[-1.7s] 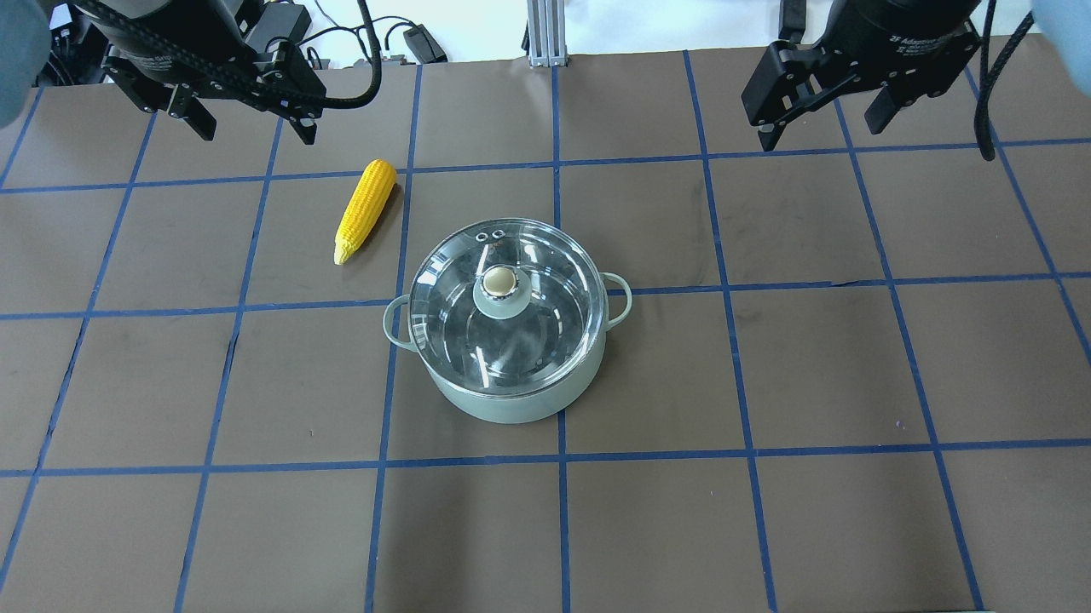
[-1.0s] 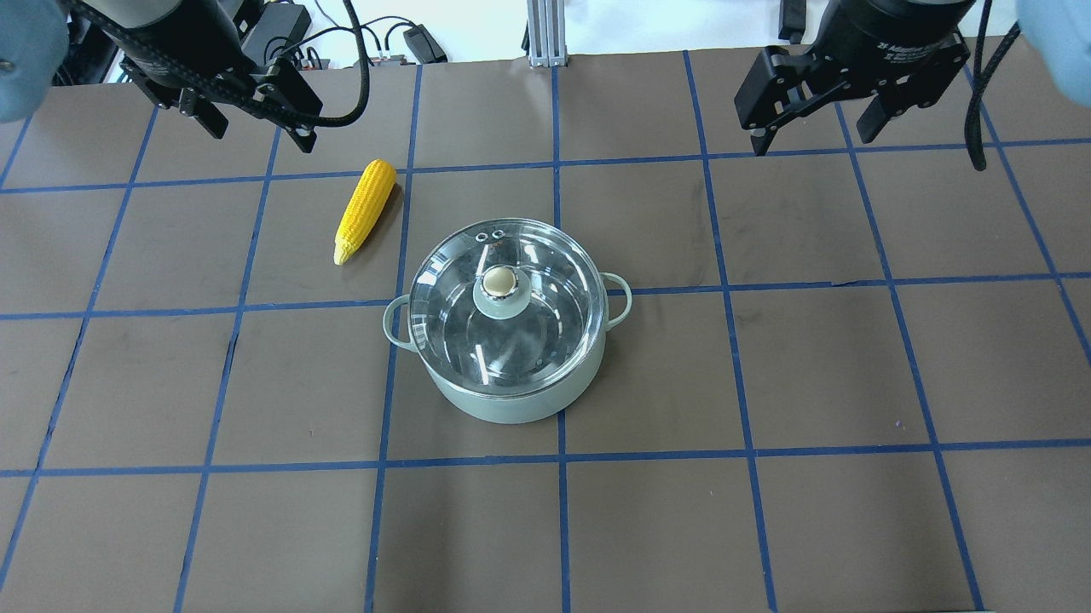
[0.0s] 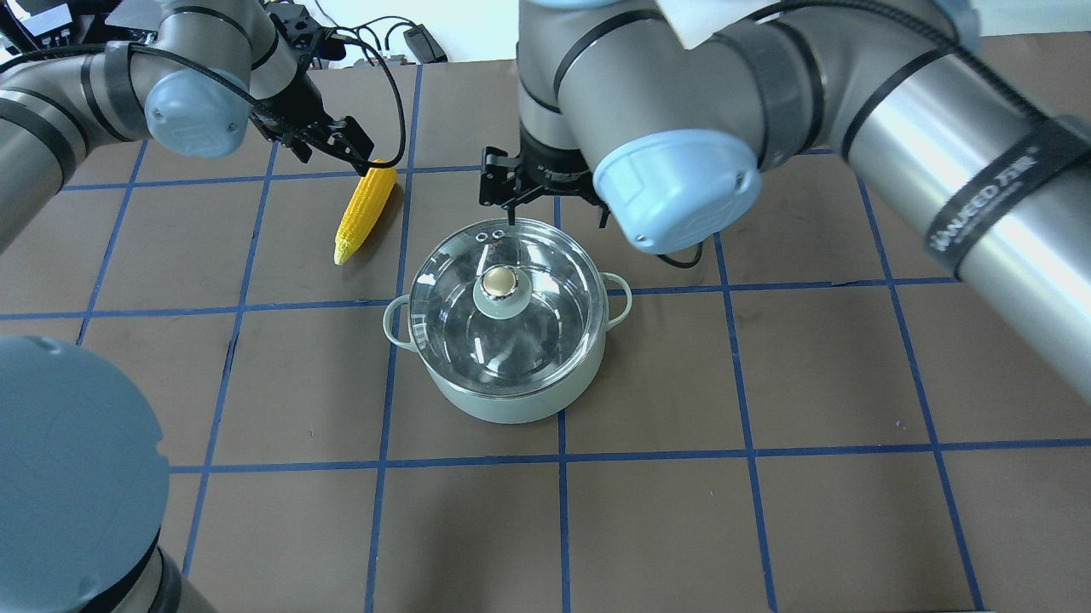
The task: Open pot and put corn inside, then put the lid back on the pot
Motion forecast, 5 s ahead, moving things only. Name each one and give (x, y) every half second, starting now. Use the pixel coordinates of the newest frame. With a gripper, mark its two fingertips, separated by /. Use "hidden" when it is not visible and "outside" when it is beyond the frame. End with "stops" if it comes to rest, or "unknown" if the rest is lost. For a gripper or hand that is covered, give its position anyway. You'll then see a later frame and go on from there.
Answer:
yellow corn cob: (363, 211) (363, 211) (363, 211) (359, 209) (346, 200) (326, 183) (319, 172) (413, 198) (469, 237) (486, 276) (500, 309)
glass pot lid with knob: (506, 305) (506, 305) (506, 305) (508, 304) (514, 299) (557, 265) (711, 203) (784, 187) (811, 184) (817, 185) (822, 186)
robot's left gripper: (310, 159)/(364, 171) (334, 178)/(382, 190) (338, 194)/(384, 204) (346, 204)/(380, 208) (341, 194)/(365, 195) (324, 178)/(344, 177) (312, 167)/(335, 162) (409, 184)/(435, 178) (479, 259)/(505, 255) (486, 293)/(511, 290) (492, 290)/(516, 287)
robot's right gripper: (522, 217)/(604, 220) (468, 270)/(544, 275) (462, 292)/(531, 295) (478, 298)/(532, 298) (492, 292)/(531, 290) (534, 251)/(575, 249) (691, 192)/(734, 184) (783, 175)/(824, 164) (803, 176)/(842, 163) (805, 178)/(844, 164) (818, 176)/(858, 164)

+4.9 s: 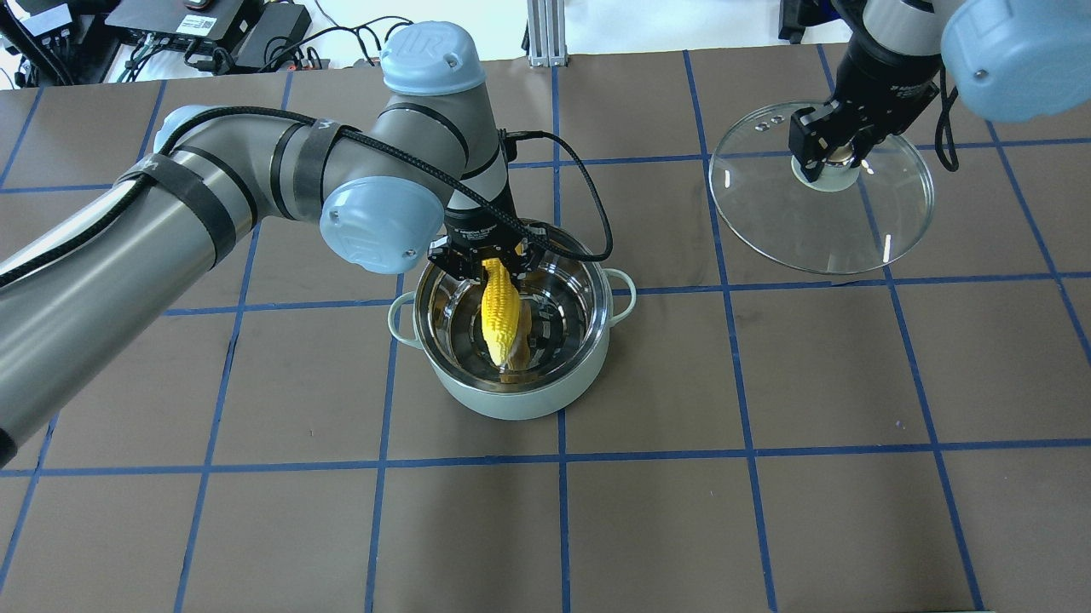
glass pot lid with knob: (822, 186) (827, 187) (832, 188) (826, 190) (790, 195) (692, 210) (604, 240) (546, 269) (507, 296) stops
robot's left gripper: (491, 291)/(515, 288) (476, 285)/(529, 278) (449, 254)/(519, 247) (345, 177)/(419, 169) (263, 146)/(343, 141) (250, 133)/(333, 128) (252, 134)/(335, 128) (250, 124)/(333, 118) stops
robot's right gripper: (814, 177)/(853, 164) (828, 177)/(868, 165) (828, 178)/(868, 167) (828, 177)/(868, 166) (782, 181)/(824, 172) (684, 194)/(726, 191) (598, 218)/(639, 218) (526, 254)/(566, 257) (490, 279)/(530, 285) stops

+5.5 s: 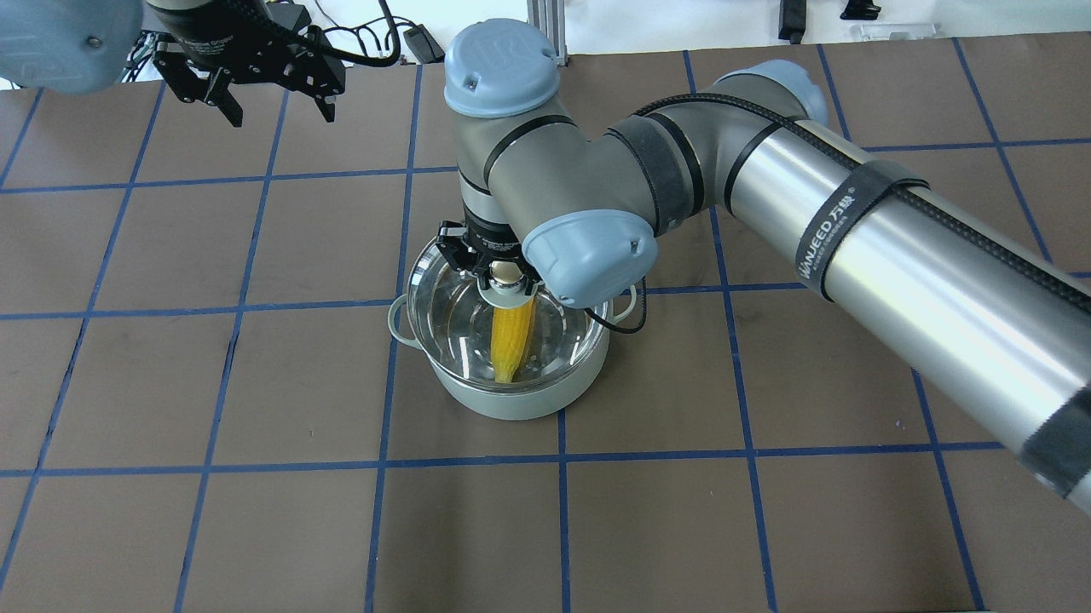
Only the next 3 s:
robot's right gripper: (492, 284)/(530, 290) (489, 283)/(534, 290) (493, 277)/(541, 282) (596, 205)/(656, 203) (716, 150)/(807, 140) (742, 117)/(839, 103) (741, 120)/(838, 106)

